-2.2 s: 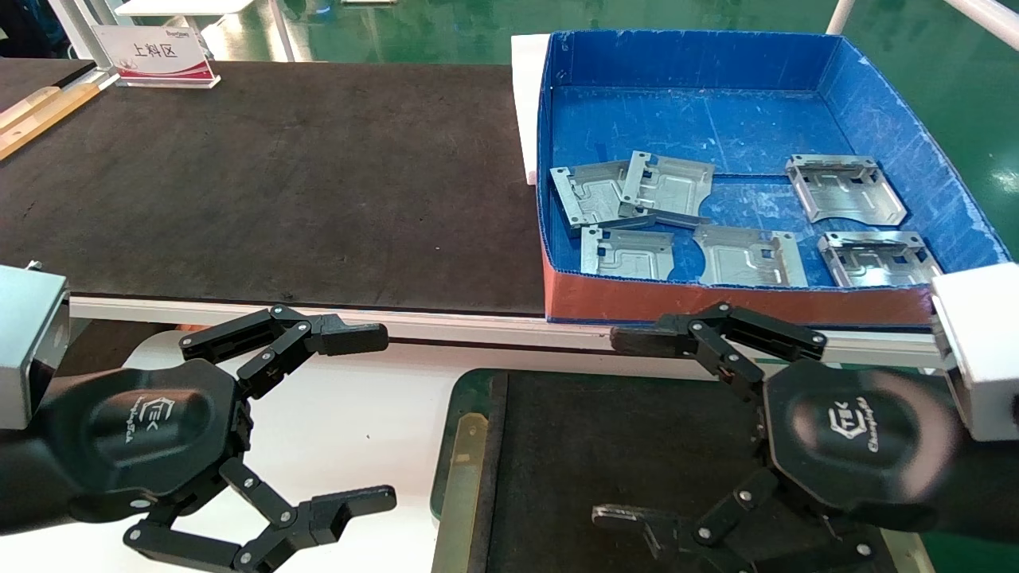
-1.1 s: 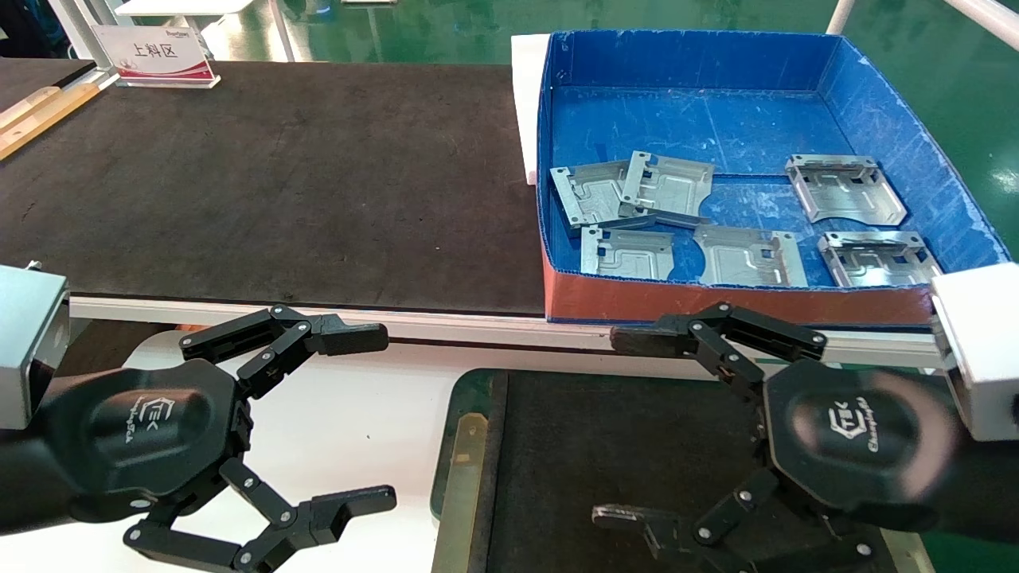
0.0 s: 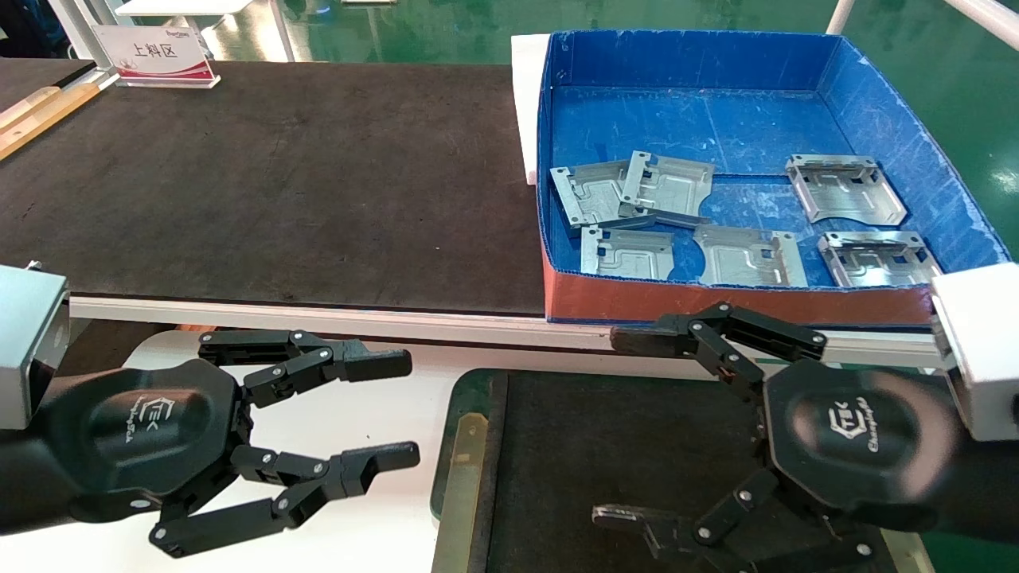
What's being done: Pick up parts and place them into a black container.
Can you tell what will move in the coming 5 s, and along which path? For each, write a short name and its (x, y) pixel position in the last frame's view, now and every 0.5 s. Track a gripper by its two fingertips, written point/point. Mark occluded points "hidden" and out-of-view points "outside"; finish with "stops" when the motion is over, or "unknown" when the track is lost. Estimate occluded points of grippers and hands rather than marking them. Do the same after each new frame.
robot's left gripper: (378, 446)/(374, 361) (386, 416)/(384, 384) (387, 404)/(386, 396) (387, 405)/(386, 395) (385, 421)/(383, 380) (376, 451)/(371, 357) (364, 470)/(360, 344) stops
robot's right gripper: (623, 504)/(629, 367) (623, 504)/(629, 367) (623, 504)/(629, 367) (621, 498)/(628, 364) (613, 330)/(636, 244) (682, 161)/(723, 111) (735, 115)/(786, 88) (773, 121)/(828, 115) (786, 149)/(841, 148) (769, 173)/(822, 170) (765, 180)/(815, 177)

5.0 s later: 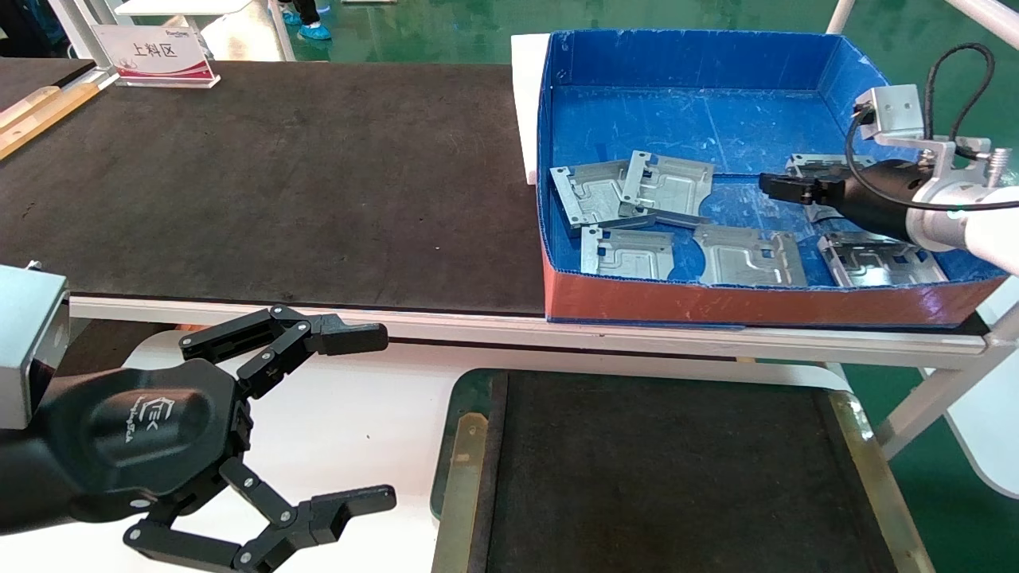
silver metal plate: (845, 189) (841, 188) (836, 187) (832, 178) (817, 145) (767, 150) (723, 186) (642, 285) (586, 421) (589, 519) (591, 541)
robot's right gripper: (765, 180)/(815, 177) (776, 184)/(812, 182) (777, 185)/(792, 184) (784, 175)/(787, 175) (771, 143)/(774, 143) (738, 178)/(740, 176) (708, 204)/(709, 200) (635, 337)/(636, 332) (584, 491)/(584, 486) outside outside

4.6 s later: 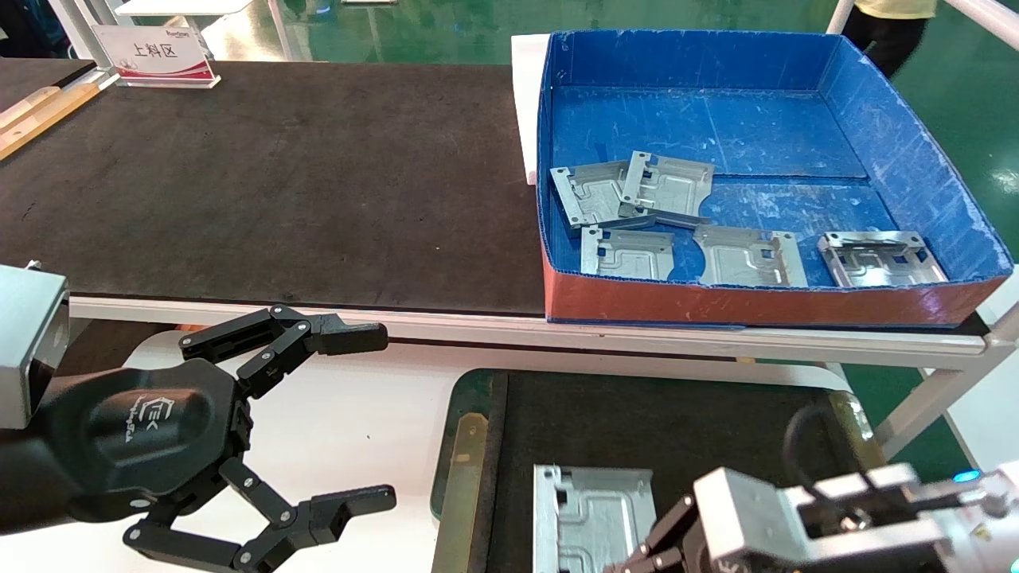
silver metal plate: (594, 535) (591, 543) (570, 504) (556, 476) (552, 463) (546, 449) (545, 441) stops
robot's right gripper: outside outside (555, 559)/(555, 555) (543, 528)/(543, 524) (538, 512)/(538, 509) (534, 495)/(534, 491) (532, 485)/(532, 482) (532, 474)/(532, 470) (521, 502)/(521, 484) (534, 508)/(529, 459) (554, 471)/(546, 394)

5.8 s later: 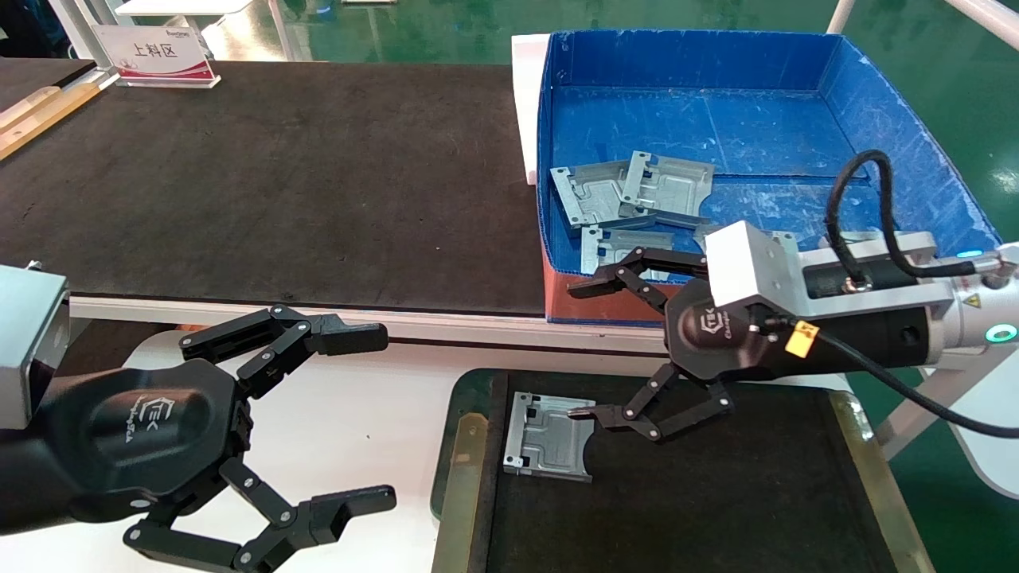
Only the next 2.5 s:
robot's right gripper: (582, 406)/(580, 311) (573, 418)/(574, 320) (574, 434)/(579, 329) (588, 454)/(596, 339) (612, 486)/(620, 357) (626, 510)/(633, 370)

